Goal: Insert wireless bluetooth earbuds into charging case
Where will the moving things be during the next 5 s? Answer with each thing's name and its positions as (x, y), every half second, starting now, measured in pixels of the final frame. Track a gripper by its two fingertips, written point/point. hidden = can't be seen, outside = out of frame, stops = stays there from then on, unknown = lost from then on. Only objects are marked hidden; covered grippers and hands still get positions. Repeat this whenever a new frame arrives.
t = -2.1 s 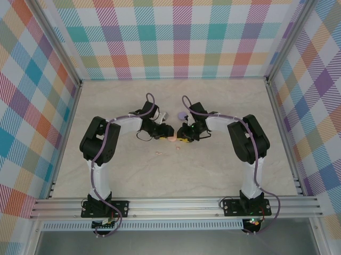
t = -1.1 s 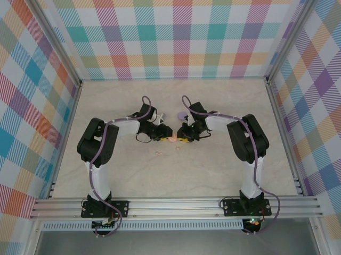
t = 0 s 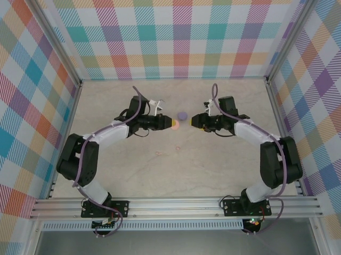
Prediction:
pink charging case: (175, 125) (181, 124) (183, 126) (182, 126) (182, 123) (182, 122) (180, 122) (178, 122) (179, 124) (180, 127) (181, 129)
robot's left gripper: (172, 123)/(174, 123) (180, 123)/(181, 124) (182, 125)/(183, 126) (181, 124)/(183, 126) (181, 123)/(184, 126) (182, 123)/(184, 124) (181, 123)/(182, 125) (177, 121)/(179, 124) (180, 125)/(181, 129) (180, 129)/(181, 132) (181, 131)/(182, 135)
robot's right gripper: (190, 122)/(194, 124) (186, 123)/(189, 121) (185, 125)/(186, 124) (185, 125)/(186, 124) (185, 121)/(186, 120) (185, 120)/(186, 119) (188, 119)/(192, 116) (187, 127)/(192, 123) (183, 126)/(190, 122) (184, 126)/(191, 122) (185, 125)/(193, 121)

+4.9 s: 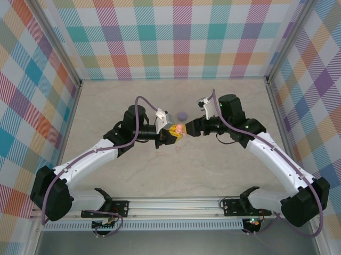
pink charging case: (181, 129) (181, 128) (174, 127) (169, 130) stops
pink earbud: (178, 148) (178, 148) (178, 148) (178, 148) hidden (178, 148) (181, 147) hidden (187, 143) stops
robot's left gripper: (181, 131)/(182, 135) (181, 129)/(182, 133) (173, 129)/(175, 133) (168, 131)/(170, 134) stops
robot's right gripper: (185, 125)/(193, 121) (194, 118)/(205, 115) (194, 131)/(204, 130) (181, 148)/(185, 148) (174, 148)/(177, 148) (176, 145)/(179, 145) (179, 145)/(184, 145) (184, 145)/(188, 144) (184, 140)/(185, 140) (186, 140)/(187, 140) (187, 141)/(189, 141)

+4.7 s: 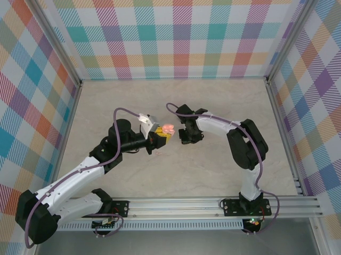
robot's right gripper: (187, 141)/(188, 140) (187, 141)/(188, 141) (187, 142)/(188, 142) (186, 139)/(187, 139) (185, 137)/(188, 137) (178, 133)/(186, 133) (179, 136)/(186, 136) (179, 136)/(185, 136) (180, 137)/(185, 137) (180, 137)/(184, 137) (184, 137)/(188, 136)

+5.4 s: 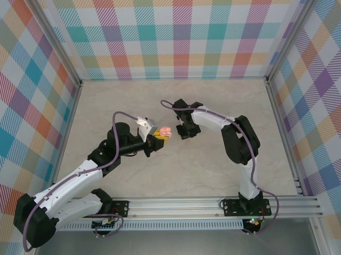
pink charging case: (165, 132) (166, 133) (165, 133) (165, 133) (165, 133) (165, 133) (165, 133) (166, 133) (168, 134) (174, 133) (177, 130)
pink earbud: (189, 139) (190, 141) (190, 142) (190, 142) (190, 142) (190, 142) (190, 142) (191, 142) hidden hidden (184, 127)
robot's left gripper: (165, 134)/(167, 137) (165, 134)/(167, 137) (165, 135)/(167, 138) (165, 135)/(167, 138) (165, 135)/(167, 138) (164, 135)/(166, 138) (164, 135)/(166, 138) (166, 135)/(168, 138) (167, 136)/(170, 138) (173, 134)/(176, 135) (178, 132)/(180, 134)
robot's right gripper: (186, 135)/(189, 134) (187, 139)/(190, 137) (187, 140)/(194, 138) (187, 140)/(192, 139) (187, 140)/(192, 139) (187, 139)/(193, 139) (189, 139)/(192, 139) (191, 138)/(194, 138) (193, 129)/(196, 129) (190, 120)/(193, 120) (187, 117)/(190, 116)

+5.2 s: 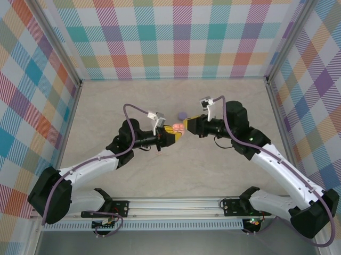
robot's right gripper: (185, 119)/(188, 118) (183, 122)/(185, 121) (183, 122)/(185, 121) (183, 122)/(185, 120) (183, 122)/(185, 120) (181, 123)/(184, 121) (181, 124)/(184, 122) (181, 125)/(184, 123) (179, 127)/(183, 125) (179, 128)/(184, 124) (180, 128)/(186, 124)

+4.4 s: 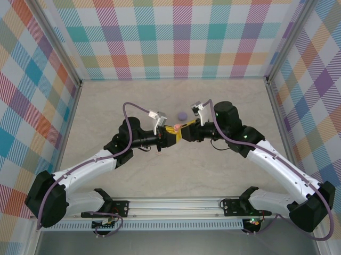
pink charging case: (180, 130) (179, 130) (178, 130) (173, 129) (165, 128) (160, 128) (160, 130) stops
pink earbud: (179, 130) (179, 129) (179, 129) (174, 128) (166, 127) (161, 127) (161, 129) stops
robot's left gripper: (180, 132)/(182, 134) (180, 132)/(181, 134) (179, 131)/(180, 134) (178, 131)/(180, 133) (170, 129)/(172, 132) (157, 129)/(160, 132) (159, 131)/(161, 134) stops
robot's right gripper: (179, 128)/(184, 125) (179, 128)/(186, 124) (181, 127)/(188, 123) (183, 126)/(191, 122) (190, 123)/(200, 121) (173, 138)/(180, 136) (158, 146)/(164, 144) (156, 152)/(162, 148) (157, 152)/(162, 149) (164, 146)/(167, 144) (183, 138)/(188, 138)

